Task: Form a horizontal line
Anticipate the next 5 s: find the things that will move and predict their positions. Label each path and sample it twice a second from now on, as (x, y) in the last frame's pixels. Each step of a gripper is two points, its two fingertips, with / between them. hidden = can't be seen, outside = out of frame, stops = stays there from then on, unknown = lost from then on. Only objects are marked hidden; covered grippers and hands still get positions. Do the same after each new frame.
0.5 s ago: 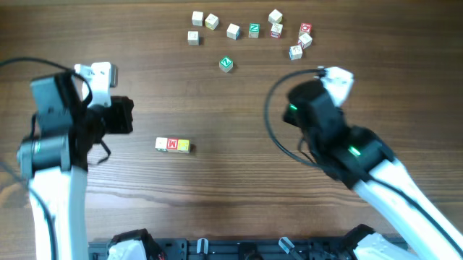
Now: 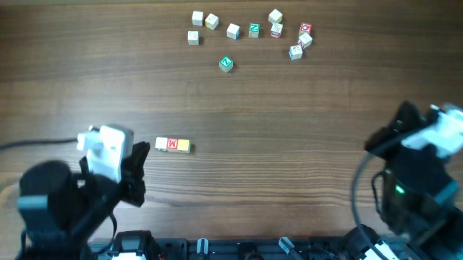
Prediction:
robot's left gripper: (147, 144)/(147, 145) (128, 148)/(172, 164) (128, 148)/(172, 164) (129, 148)/(172, 164) (129, 148)/(172, 164) (129, 148)/(172, 164) (129, 148)/(172, 164) (130, 149)/(173, 165) (137, 137)/(178, 151) (116, 133)/(157, 134) (120, 138)/(160, 138)
robot's right gripper: (406, 102)/(410, 104) (453, 100)/outside (453, 101)/outside (450, 112)/(461, 143) (405, 123)/(424, 131) (364, 126)/(395, 138) (357, 127)/(393, 136) stops

